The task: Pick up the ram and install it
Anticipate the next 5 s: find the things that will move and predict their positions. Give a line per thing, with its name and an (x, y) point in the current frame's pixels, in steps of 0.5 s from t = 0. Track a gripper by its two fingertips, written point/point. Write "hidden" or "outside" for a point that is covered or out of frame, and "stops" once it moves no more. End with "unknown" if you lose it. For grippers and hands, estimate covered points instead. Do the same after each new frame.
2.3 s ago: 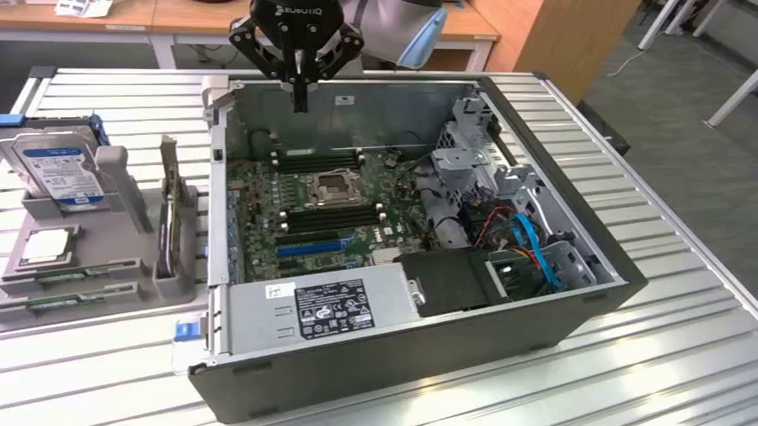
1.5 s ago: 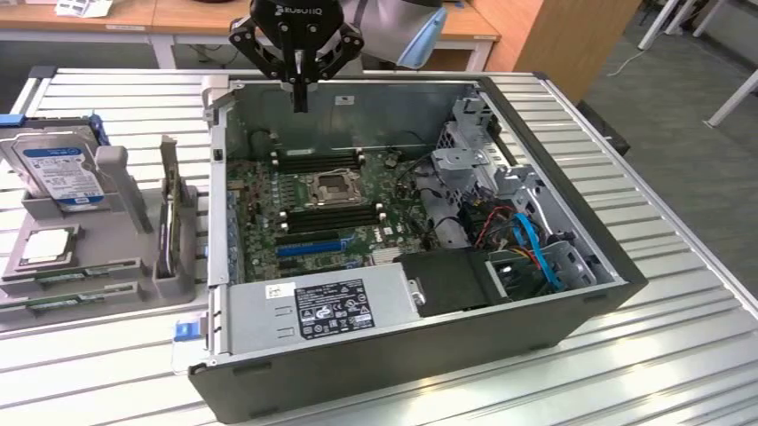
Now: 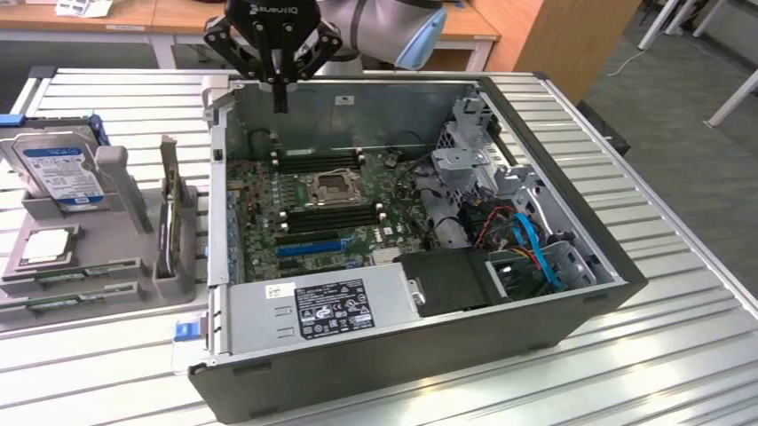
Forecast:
robot gripper: (277, 111)/(284, 111) (267, 112)/(274, 112) (257, 112)/(264, 112) (248, 112)/(255, 112) (238, 112)/(245, 112) (227, 113)/(234, 113) (218, 114)/(225, 114) (207, 114)/(214, 114) (198, 114)/(206, 114) (189, 115)/(198, 114) (182, 115)/(190, 114)

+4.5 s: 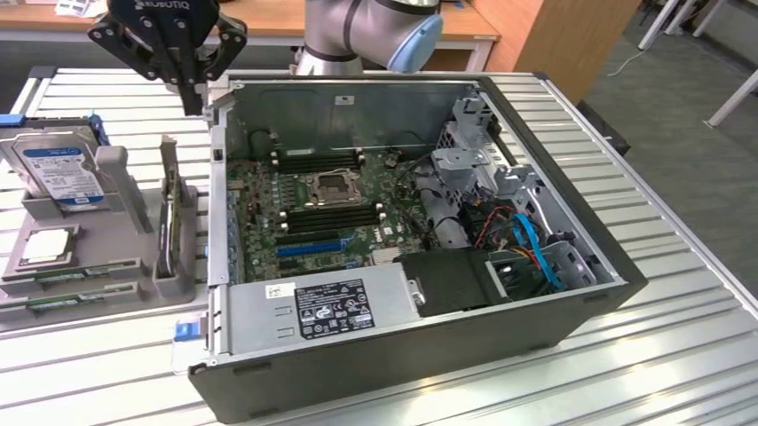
robot gripper: (189, 115)/(198, 114) (182, 115)/(190, 114) (173, 115)/(181, 115) (163, 115)/(171, 115) (155, 116)/(163, 115) (146, 116)/(154, 115) (134, 116)/(143, 116) (123, 116)/(133, 116) (114, 117)/(123, 116) (106, 117)/(116, 116) (99, 117)/(108, 117)

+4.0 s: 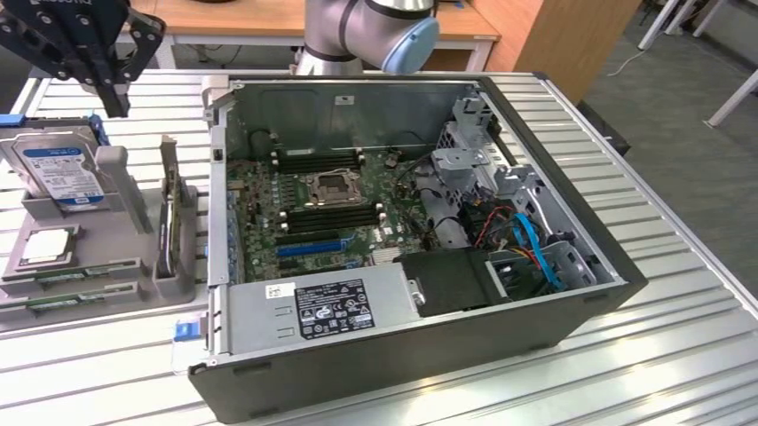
robot gripper: (114, 117)/(123, 116) (106, 117)/(116, 116) (99, 117)/(108, 117) (91, 117)/(100, 117) (85, 117)/(95, 117) (83, 117)/(92, 117) (80, 117)/(89, 117) (77, 118)/(86, 117) (74, 118)/(83, 117) (71, 118)/(81, 117) (64, 118)/(74, 117)

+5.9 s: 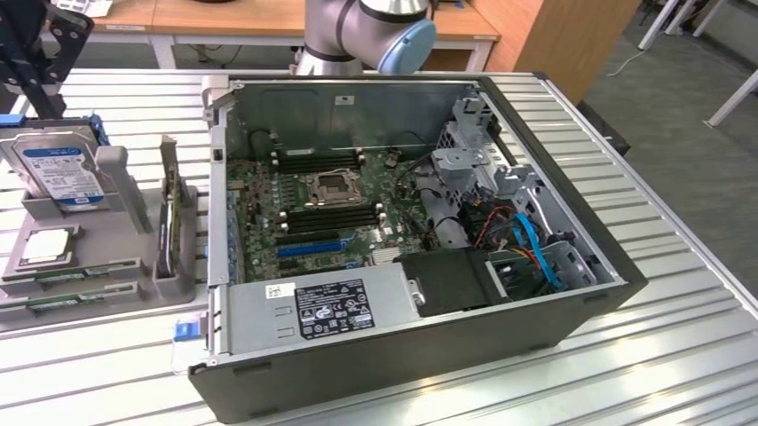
robot gripper: (47, 118)/(57, 118) (38, 119)/(47, 118) (28, 119)/(37, 118) (24, 120)/(34, 119) (22, 120)/(31, 119) (20, 122)/(30, 122) (18, 127)/(27, 127) (16, 132)/(25, 132) stops

